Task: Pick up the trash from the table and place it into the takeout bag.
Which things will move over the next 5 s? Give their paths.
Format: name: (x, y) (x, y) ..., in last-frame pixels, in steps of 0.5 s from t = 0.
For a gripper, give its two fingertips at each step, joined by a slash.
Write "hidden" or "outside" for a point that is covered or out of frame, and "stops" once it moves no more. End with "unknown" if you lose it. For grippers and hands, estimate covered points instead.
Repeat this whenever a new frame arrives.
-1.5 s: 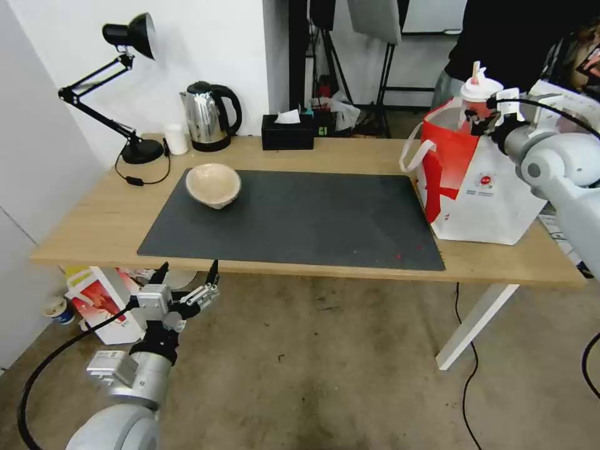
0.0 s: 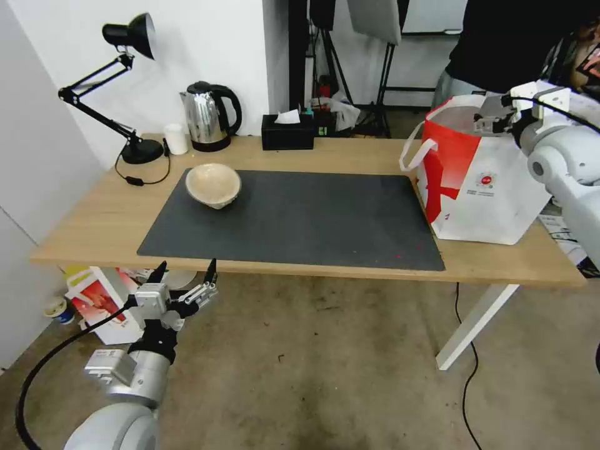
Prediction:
robot's right gripper: (525, 99)/(474, 113) (526, 91)/(474, 104) (524, 62)/(470, 63) (537, 90)/(474, 81) (519, 173)/(444, 165) (492, 238)/(420, 229) (453, 269)/(392, 266) (440, 272)/(384, 271) (441, 273)/(386, 273) (444, 275)/(389, 275) (445, 281)/(390, 281)

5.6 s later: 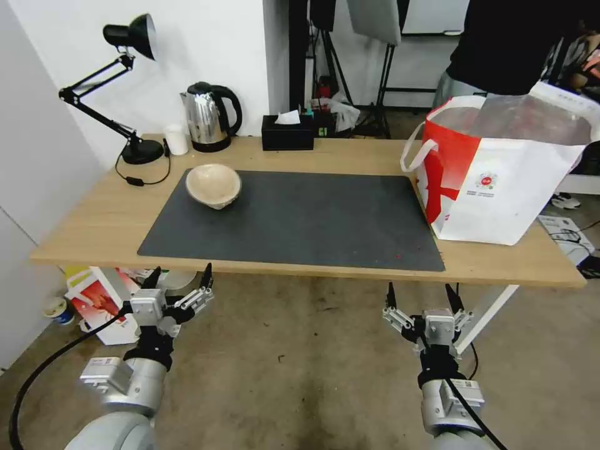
robot's left gripper: (162, 269)/(210, 266) (160, 267)/(208, 262) (129, 244)/(177, 231) (130, 222)/(164, 199) (153, 198)/(170, 161) (168, 196)/(183, 161) (166, 202)/(184, 170) (187, 207)/(206, 177) (203, 204)/(221, 176) (205, 205)/(223, 177) (208, 206)/(226, 178)

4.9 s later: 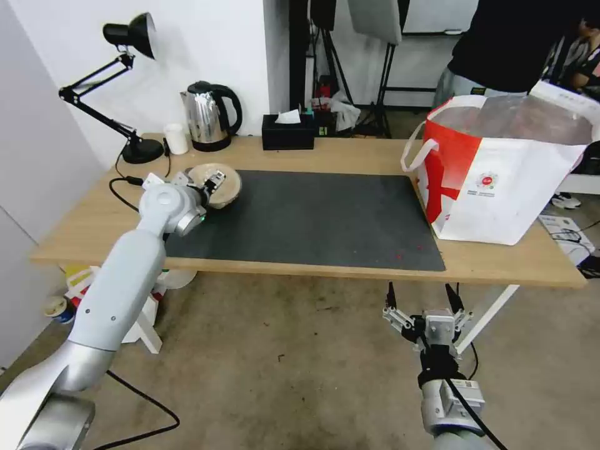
beige paper bowl: (213, 186) (215, 184) (221, 180) (221, 179) (230, 119) (288, 48) (377, 3) (437, 17) (482, 40) (481, 67) (468, 96)
robot's left gripper: (207, 206)/(225, 178) (212, 204)/(227, 180) (215, 197)/(221, 188) (211, 194)/(211, 194) (215, 140)/(215, 139) (275, 47)/(275, 47) (353, 9)/(353, 9) (411, 27)/(412, 27) (448, 58)/(448, 58) (448, 84)/(448, 84) (445, 92)/(445, 92)

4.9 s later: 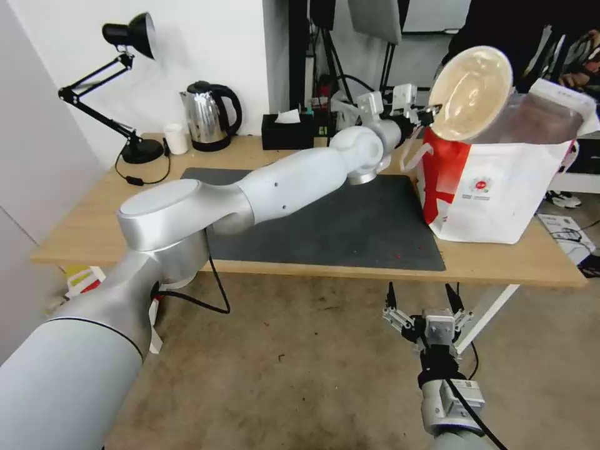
beige paper bowl: (470, 94) (463, 107) (457, 83) (449, 68) (442, 71) (457, 91) (465, 115) (459, 140) (455, 141) (452, 143) (443, 158)
red and white takeout bag: (494, 164) (490, 164) (495, 164) (498, 164) (498, 164) (494, 164) (487, 165) (476, 164) (475, 163) (474, 163) (465, 164)
robot's left gripper: (446, 90)/(446, 90) (438, 111)/(438, 111) (434, 121)/(434, 121) (420, 80)/(420, 80) (413, 85)/(413, 85) (428, 106)/(428, 106) (433, 121)/(434, 121) (429, 148)/(429, 148) (424, 142)/(424, 142) (422, 145)/(422, 145) (417, 159)/(417, 159)

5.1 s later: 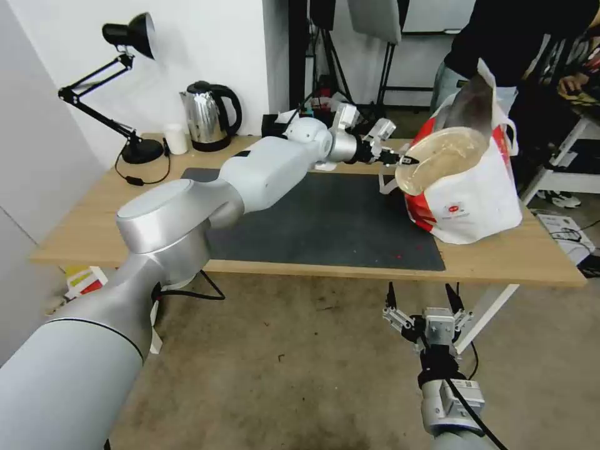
beige paper bowl: (442, 161) (440, 157) (435, 141) hidden hidden hidden hidden hidden hidden hidden hidden
red and white takeout bag: (462, 164) (471, 160) (479, 157) (484, 159) (488, 161) stops
robot's left gripper: (415, 163)/(415, 163) (411, 166)/(418, 168) (401, 153)/(425, 161) (397, 148)/(425, 157) (396, 120)/(428, 126) (398, 115)/(431, 121) (353, 48)/(392, 55) (226, 42)/(271, 54) (143, 127)/(197, 139) (126, 222)/(185, 224) (139, 278)/(195, 276)

